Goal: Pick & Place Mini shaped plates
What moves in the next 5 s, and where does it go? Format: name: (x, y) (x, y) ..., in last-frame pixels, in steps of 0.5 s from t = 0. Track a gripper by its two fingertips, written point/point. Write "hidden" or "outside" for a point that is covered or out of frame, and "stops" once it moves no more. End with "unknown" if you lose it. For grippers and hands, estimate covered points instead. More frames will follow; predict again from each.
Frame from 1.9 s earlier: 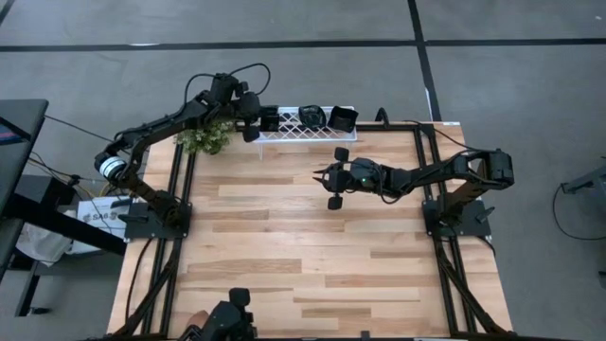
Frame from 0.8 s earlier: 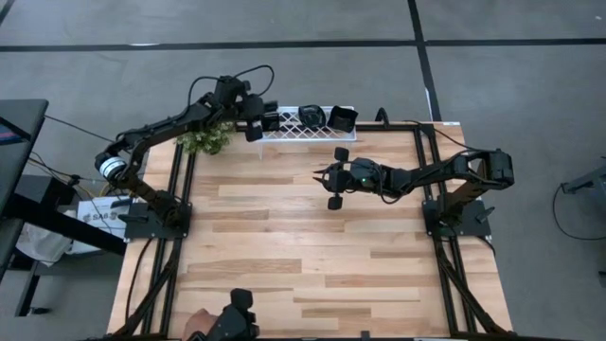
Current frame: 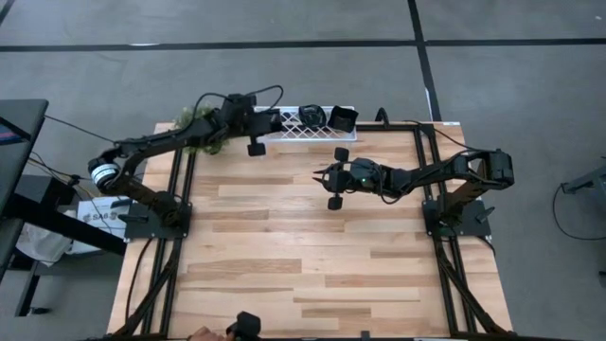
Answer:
robot's left gripper: (270, 124)/(270, 124) (270, 123)/(270, 123) (269, 120)/(270, 125) (269, 119)/(270, 125) (267, 117)/(267, 117) (269, 124)/(269, 125) (261, 116)/(261, 117) (252, 107)/(252, 107) (257, 109)/(259, 112) stops
robot's right gripper: (312, 177)/(313, 173) (312, 177)/(313, 173) (312, 177)/(313, 173) (312, 177)/(313, 173) (312, 177)/(313, 173) (313, 178)/(314, 174) (316, 161)/(318, 157) (317, 150)/(319, 146) stops

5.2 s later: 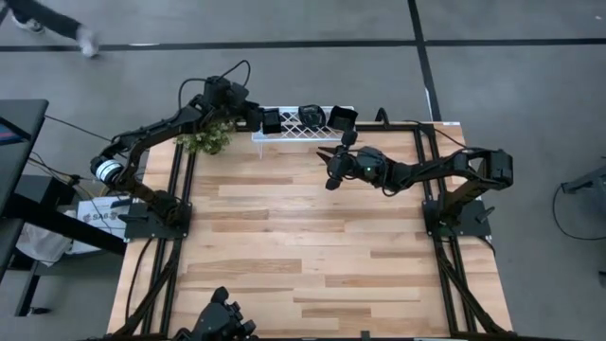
robot's left gripper: (259, 108)/(263, 111) (260, 111)/(264, 115) (263, 109)/(266, 112) (265, 108)/(267, 113) (267, 114)/(268, 119) (275, 125)/(275, 130) (276, 124)/(277, 129) (274, 121)/(276, 126) (262, 100)/(264, 105) (267, 108)/(268, 113) (267, 111)/(268, 116)

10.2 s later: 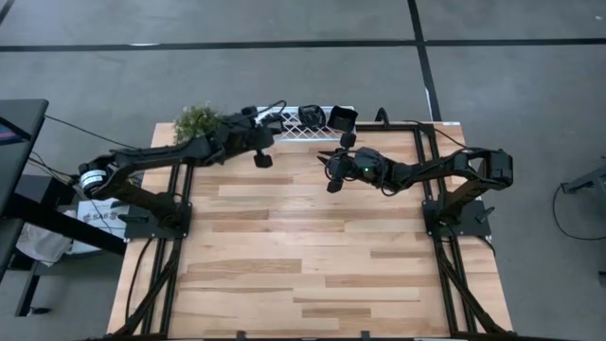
robot's left gripper: (276, 129)/(277, 130) (275, 131)/(275, 131) (274, 130)/(274, 130) (273, 130)/(274, 131) (273, 128)/(275, 134) (272, 124)/(273, 131) (270, 122)/(273, 130) (250, 163)/(249, 171) (239, 183)/(237, 191) stops
robot's right gripper: (317, 156)/(318, 152) (316, 158)/(317, 154) (316, 158)/(317, 154) (316, 158)/(317, 154) (316, 158)/(317, 154) (316, 158)/(317, 154) (317, 156)/(318, 152) (343, 169)/(343, 165) (359, 193)/(358, 189) (357, 196)/(357, 192) (357, 200)/(356, 196)

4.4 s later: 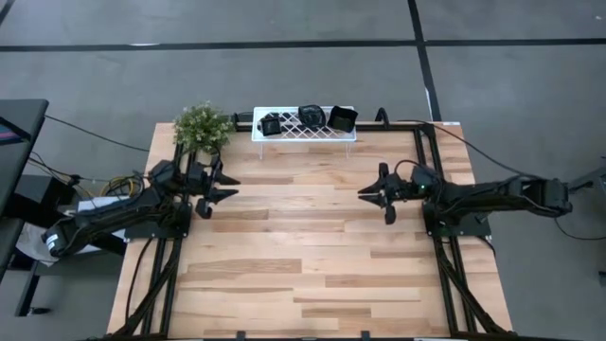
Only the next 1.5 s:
robot's left gripper: (239, 183)/(238, 190) (241, 180)/(239, 187) (237, 189)/(234, 197) (198, 202)/(194, 212)

